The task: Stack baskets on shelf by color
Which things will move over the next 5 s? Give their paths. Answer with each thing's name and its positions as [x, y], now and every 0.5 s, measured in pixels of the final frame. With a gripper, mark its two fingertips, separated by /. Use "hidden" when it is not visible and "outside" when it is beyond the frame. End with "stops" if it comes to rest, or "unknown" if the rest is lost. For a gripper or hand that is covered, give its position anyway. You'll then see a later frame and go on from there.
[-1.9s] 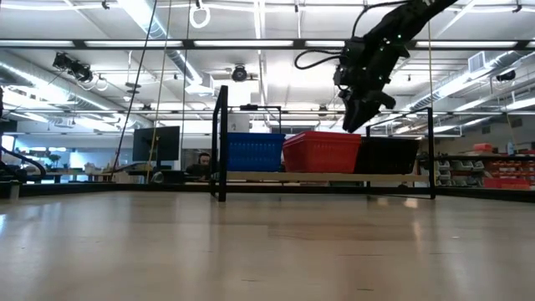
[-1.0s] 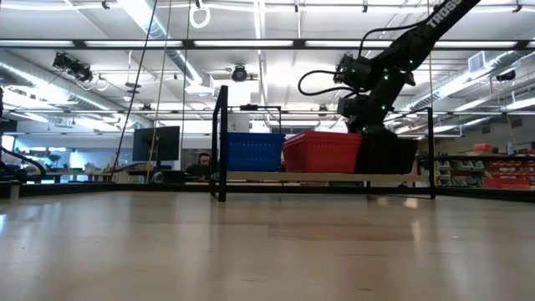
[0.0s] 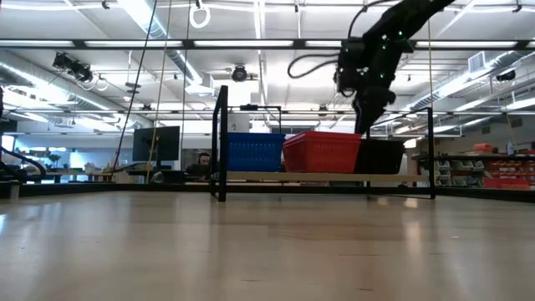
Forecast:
blue plastic basket: hidden hidden hidden hidden hidden hidden hidden hidden [52, 64] [227, 8] [261, 68]
robot's left gripper: outside outside outside outside outside outside outside outside [8, 40]/[8, 39] outside [264, 63]/[264, 62]
robot's right gripper: [356, 134]/[354, 134] [364, 166]/[362, 165] [368, 168]/[366, 168] [368, 121]/[367, 122] [362, 56]/[363, 64] [378, 26]/[376, 44] [388, 31]/[388, 53] [385, 36]/[388, 56] [381, 37]/[383, 57] [371, 35]/[374, 55] [369, 40]/[377, 60]

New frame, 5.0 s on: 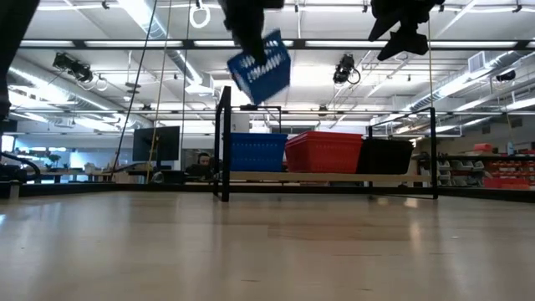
blue plastic basket: [261, 68] [261, 110] [259, 115] [258, 119] [256, 139] [256, 145] stops
robot's left gripper: [264, 63]/[264, 62] [257, 110]/[257, 109] [261, 115]/[261, 115] [259, 115]/[259, 115] [255, 130]/[255, 129] [256, 129]/[257, 124] [257, 136]/[257, 132] [254, 146]/[255, 144] [256, 118]/[257, 116] [250, 156]/[252, 155] [252, 158]/[255, 157]

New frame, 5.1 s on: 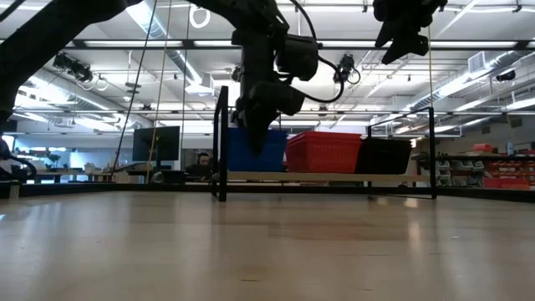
robot's left gripper: [252, 158]/[256, 157] [257, 158]/[259, 157] [248, 151]/[251, 150] [314, 95]/[319, 89] [328, 119]/[335, 117] [333, 120]/[341, 119] [330, 141]/[337, 142] [329, 142]/[334, 142] stops
robot's right gripper: [375, 46]/[381, 63] [376, 47]/[381, 64] [376, 47]/[381, 64] [394, 49]/[399, 66] [412, 37]/[419, 56] stops

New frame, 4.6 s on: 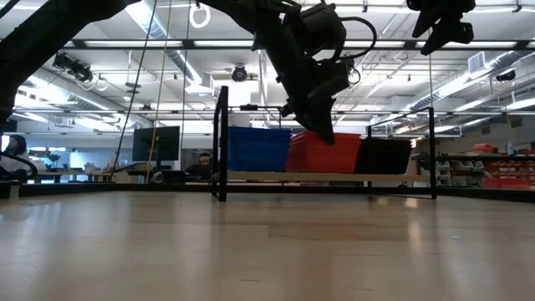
robot's left gripper: [330, 142]/[332, 142] [328, 143]/[330, 143] [324, 144]/[326, 144] [331, 116]/[336, 114] [337, 55]/[342, 52] outside outside outside [190, 5]/[190, 5] [190, 14]/[190, 14] [181, 9]/[181, 9]
robot's right gripper: [413, 36]/[421, 54] [413, 36]/[421, 54] [413, 36]/[421, 54] [408, 31]/[415, 50] [411, 28]/[419, 46] [411, 5]/[413, 22] outside outside outside outside [426, 7]/[426, 7]

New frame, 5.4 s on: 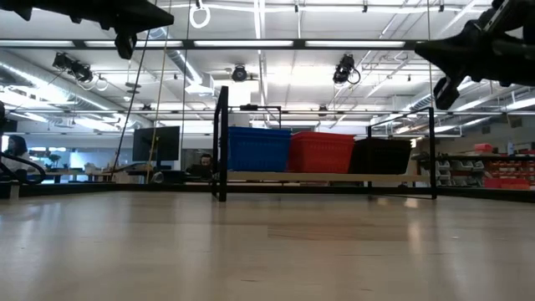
robot's left gripper: [174, 20]/[174, 20] [173, 16]/[173, 16] [158, 30]/[158, 30] [135, 54]/[135, 54] [135, 70]/[135, 70] [143, 73]/[143, 73] [143, 76]/[142, 74] [143, 74]/[142, 70] [143, 69]/[142, 66] stops

